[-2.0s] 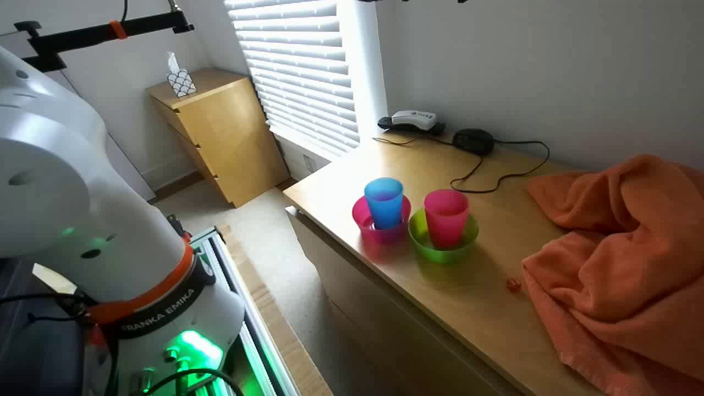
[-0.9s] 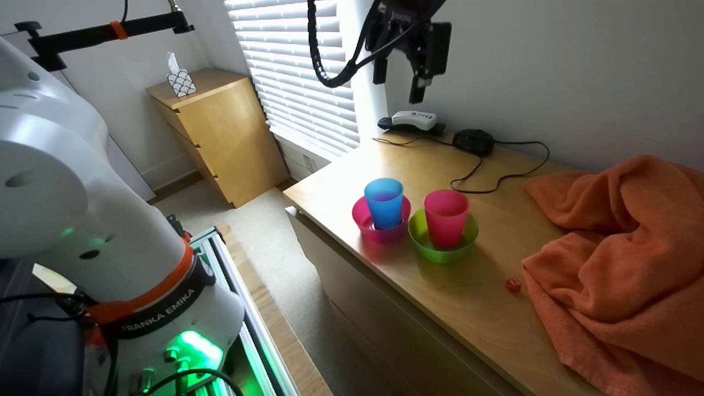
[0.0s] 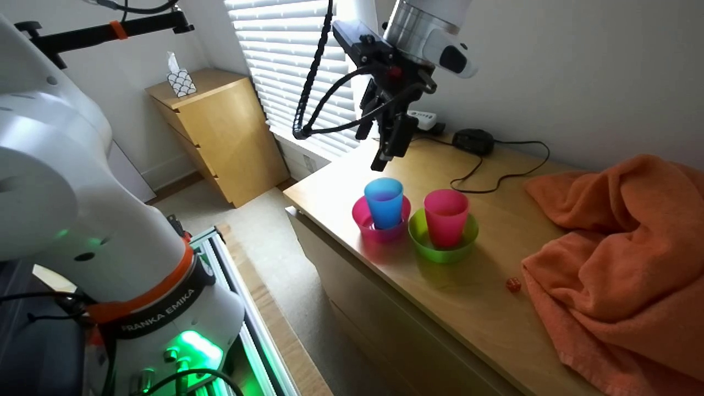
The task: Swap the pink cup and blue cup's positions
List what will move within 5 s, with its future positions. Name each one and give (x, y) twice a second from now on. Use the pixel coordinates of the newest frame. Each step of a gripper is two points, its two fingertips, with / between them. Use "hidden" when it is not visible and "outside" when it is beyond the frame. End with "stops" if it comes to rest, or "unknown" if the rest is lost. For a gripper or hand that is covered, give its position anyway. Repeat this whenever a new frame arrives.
blue cup: (384, 202) (384, 202) (384, 202) (384, 203) (384, 204) (385, 205) (385, 205) (384, 204) (376, 199) (383, 170) (400, 154)
gripper: (376, 171)/(360, 143) (368, 191)/(355, 162) (363, 199)/(356, 168) (382, 197)/(374, 167) (377, 191)/(373, 176) (375, 185)/(374, 181) (377, 194)/(372, 173) (373, 195)/(370, 184) (369, 183)/(368, 182) (373, 151)/(372, 150) (392, 138)/(391, 137)

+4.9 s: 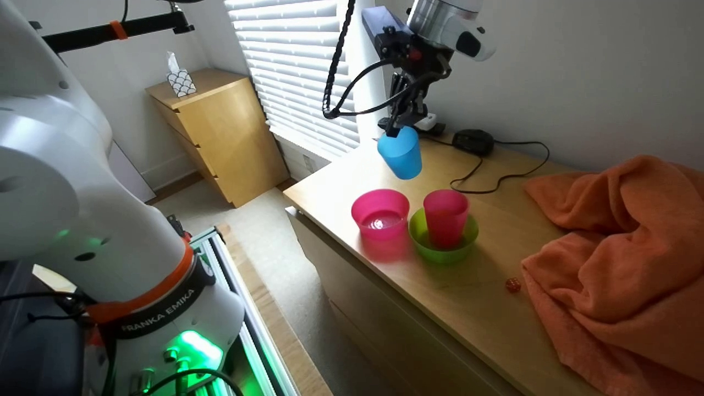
blue cup: (400, 152) (400, 162) (404, 168) (408, 173) stops
gripper: (391, 137)/(390, 136) (393, 149)/(392, 148) (403, 153)/(403, 152) (408, 157)/(408, 156) (407, 164)/(414, 153) (412, 152)/(424, 129) (416, 168)/(420, 143) (428, 194)/(428, 166) (437, 207)/(437, 180) (435, 209)/(434, 198) (434, 201)/(434, 199)

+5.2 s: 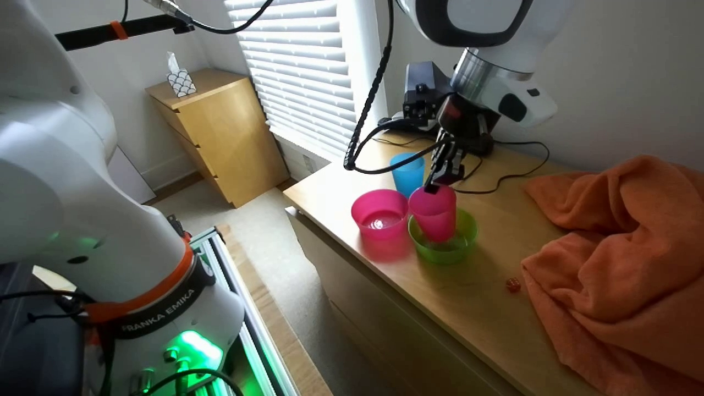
blue cup: (408, 175) (408, 175) (408, 175) (408, 175) (408, 175) (408, 175) (408, 175) (408, 175) (408, 175) (414, 175) (425, 169)
pink cup: (433, 212) (406, 183) (375, 175) (366, 200) (366, 209) stops
gripper: (429, 193)/(429, 191) (399, 163)/(399, 161) (369, 157)/(369, 155) (361, 182)/(361, 181) (365, 189)/(364, 186) (376, 186)/(371, 167) (413, 174)/(403, 147) (425, 181)/(413, 155) (419, 189)/(411, 172) (418, 184)/(417, 182) (436, 175)/(435, 173)

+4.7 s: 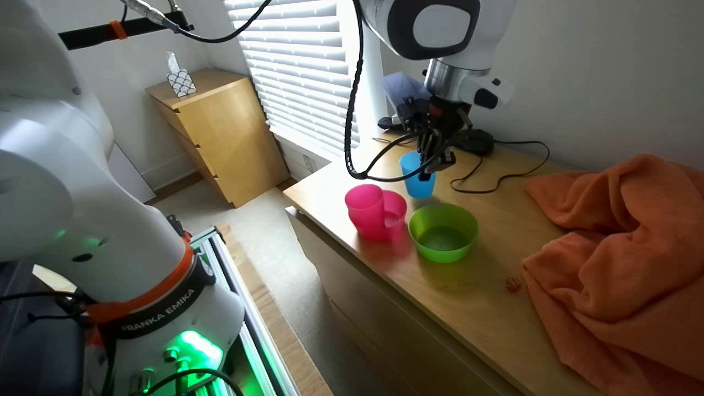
blue cup: (418, 175) (428, 167) (429, 168) (429, 187) (437, 202) (442, 210) (445, 216) stops
gripper: (423, 181)/(423, 179) (442, 171)/(441, 169) (432, 176)/(431, 174) (436, 203)/(435, 201) (439, 212)/(439, 210) (445, 221)/(444, 219) (445, 228)/(445, 226) (448, 235)/(448, 222) (459, 228)/(454, 195) (435, 175)/(418, 147) (404, 141)/(378, 122)

